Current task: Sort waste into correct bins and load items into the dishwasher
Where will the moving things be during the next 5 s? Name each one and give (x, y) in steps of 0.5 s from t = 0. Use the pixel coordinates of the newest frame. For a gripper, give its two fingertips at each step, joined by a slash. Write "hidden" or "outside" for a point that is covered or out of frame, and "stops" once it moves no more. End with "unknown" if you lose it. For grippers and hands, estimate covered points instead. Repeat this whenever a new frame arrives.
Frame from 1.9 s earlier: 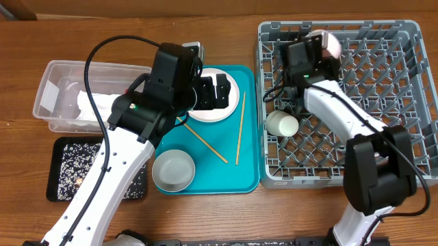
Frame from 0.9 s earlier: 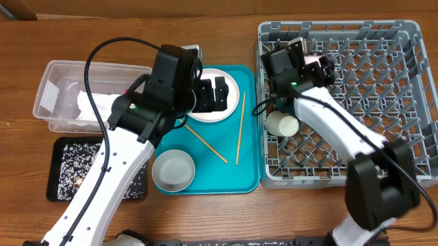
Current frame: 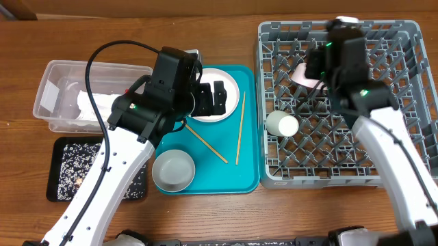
pink bowl: (310, 76) (310, 76) (305, 83) (306, 84) (306, 84) (306, 84) (306, 84) (306, 84) (306, 84) hidden (306, 84)
grey bowl: (173, 171) (173, 171) (173, 171) (173, 171) (173, 171) (173, 171) (174, 171) (176, 172) hidden (270, 57) (291, 32)
robot's left gripper: (189, 97)/(225, 94) (188, 97)/(225, 94) (180, 94)/(217, 91) (99, 95)/(130, 72) (68, 112)/(92, 81) stops
robot's right gripper: (320, 53)/(324, 53) (310, 63)/(312, 64) (301, 70)/(308, 71) (214, 113)/(229, 106) (177, 175)/(189, 162) (160, 185)/(170, 172) (166, 198)/(171, 190) (164, 188)/(164, 188) (194, 135)/(194, 135) (275, 42)/(275, 42) (283, 41)/(283, 41)

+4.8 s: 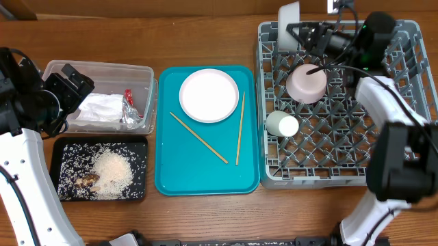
grey bowl: (289, 27) (295, 39) (301, 52) (306, 62) (306, 62) (306, 62) hidden (306, 62) stops
robot's right gripper: (287, 29)/(287, 29) (287, 41)/(287, 42) (313, 42)/(312, 44) (351, 38)/(349, 38) (355, 7)/(349, 13) outside/(328, 9) (289, 30)/(303, 32) (213, 98)/(229, 90) (203, 144)/(217, 133) (213, 151)/(221, 145) (212, 158)/(212, 158)

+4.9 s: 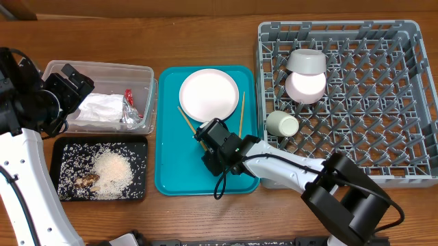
wooden chopstick: (198, 137) (187, 122) (224, 105) (280, 84) (288, 72) hidden hidden hidden hidden hidden hidden
wooden chopstick: (241, 128) (241, 128) (241, 128) (241, 128) (241, 128) (241, 128) (241, 128) (240, 128) (240, 118) (243, 96) (273, 64)
robot's right gripper: (211, 158)/(213, 156) (207, 157)/(207, 157) (239, 122)/(239, 122) (296, 111)/(296, 111) (286, 98)/(286, 98) (271, 96)/(280, 95) (226, 123)/(237, 121) (234, 135)/(246, 136) (240, 132)/(240, 132) (243, 99)/(243, 99) (279, 68)/(279, 68)

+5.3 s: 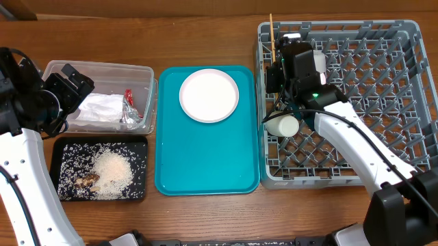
wooden chopstick: (274, 59) (268, 72) (266, 79) (265, 78) (265, 77) (265, 77) (265, 77) (265, 77) (265, 77) (265, 77) hidden
pink plate: (209, 95) (209, 95) (209, 95) (209, 95) (209, 95) (218, 96) (212, 95) (249, 60) (284, 50) (274, 57) (265, 51)
robot's right gripper: (275, 67)/(275, 67) (266, 72)/(275, 71) (235, 70)/(249, 66) (191, 118)/(205, 105) (193, 126)/(206, 113) (199, 125)/(206, 118) (197, 119)/(197, 119) (230, 61)/(230, 61) (286, 42)/(286, 42) (283, 44)/(283, 44) (287, 49)/(287, 49)

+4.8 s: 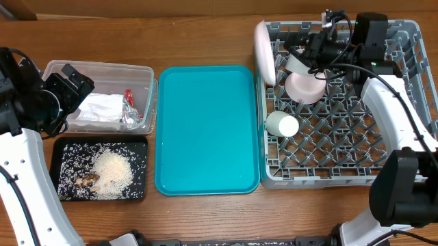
robot's right gripper: (285, 46)/(285, 46) (287, 38)/(289, 40) (295, 37)/(314, 47) (324, 73)/(355, 90) (326, 73)/(357, 90) (335, 67)/(368, 85) (357, 99)/(397, 108) (348, 128)/(383, 129) (325, 133)/(354, 135) (322, 135)/(351, 139) (322, 135)/(351, 139)

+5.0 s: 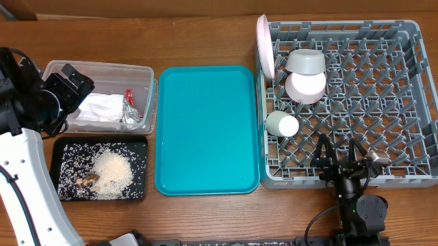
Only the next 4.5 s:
robot's left gripper: (68, 112)/(92, 81) (68, 112)/(92, 81) (90, 110)/(124, 88) (104, 67)/(139, 55) (126, 99)/(149, 86) (122, 136)/(137, 121) (115, 156)/(129, 137) (108, 154)/(126, 137) stops

